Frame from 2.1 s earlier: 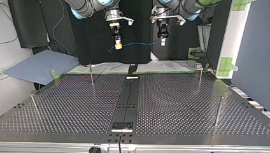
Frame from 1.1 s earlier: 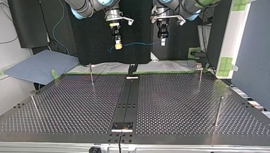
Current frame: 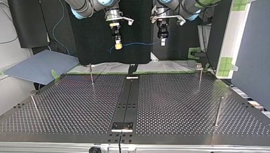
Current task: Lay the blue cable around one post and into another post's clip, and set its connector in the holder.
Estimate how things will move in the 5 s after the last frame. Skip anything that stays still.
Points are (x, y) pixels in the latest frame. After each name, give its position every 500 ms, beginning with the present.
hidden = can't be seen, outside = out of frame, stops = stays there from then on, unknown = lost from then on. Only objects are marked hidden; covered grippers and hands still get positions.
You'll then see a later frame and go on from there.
blue cable: (147, 44) (148, 43) (148, 41) (150, 38) (150, 37) (149, 40) (151, 46) (152, 51) (155, 57) (159, 63) (168, 68)
robot's left gripper: (163, 45) (162, 45) (163, 45) (166, 38) (165, 39) (163, 42) (164, 48) (171, 54) (182, 60) (196, 67) (213, 74)
robot's right gripper: (119, 46) (119, 46) (119, 46) (122, 39) (122, 38) (123, 42) (120, 45) (117, 52) (115, 60) (118, 66) (122, 68)

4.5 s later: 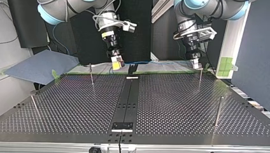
blue cable: (159, 63) (168, 68) (174, 75) (179, 81) (184, 86) (187, 90) (191, 93) (190, 96) (188, 97) (185, 99) (181, 99)
robot's left gripper: (196, 67) (213, 74) (223, 84) (235, 93) (251, 102) (268, 112) (267, 119) (249, 120) (250, 121) (244, 119) (234, 116)
robot's right gripper: (118, 66) (122, 68) (127, 71) (129, 76) (130, 79) (134, 83) (135, 86) (131, 90) (129, 92) stops

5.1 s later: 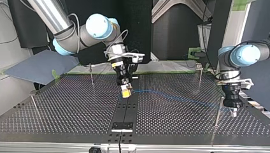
blue cable: (181, 99) (178, 98) (174, 95) (172, 91) (168, 88) (163, 85) (159, 80) (157, 73) (155, 71) (152, 73) (148, 77)
robot's left gripper: (234, 115) (230, 114) (224, 112) (222, 112) (221, 112) (220, 112) (221, 112) (222, 112) (221, 112) (219, 112) (218, 112)
robot's right gripper: (127, 92) (127, 90) (126, 80) (124, 72) (116, 67) (107, 60) (100, 50) (95, 36) (89, 31) (87, 39) (81, 46)

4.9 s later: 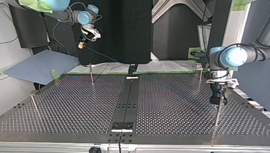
blue cable: (149, 76) (146, 78) (143, 79) (146, 78) (150, 77) stops
robot's right gripper: (82, 45) (77, 46) (71, 47) (67, 50) (75, 57) (79, 58) stops

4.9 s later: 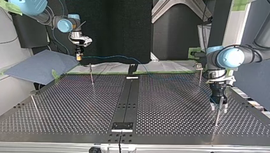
robot's left gripper: (219, 110) (218, 107) (220, 107) (219, 106) (218, 103) (220, 94) (218, 88) (214, 79) (209, 71) (206, 63) (209, 63)

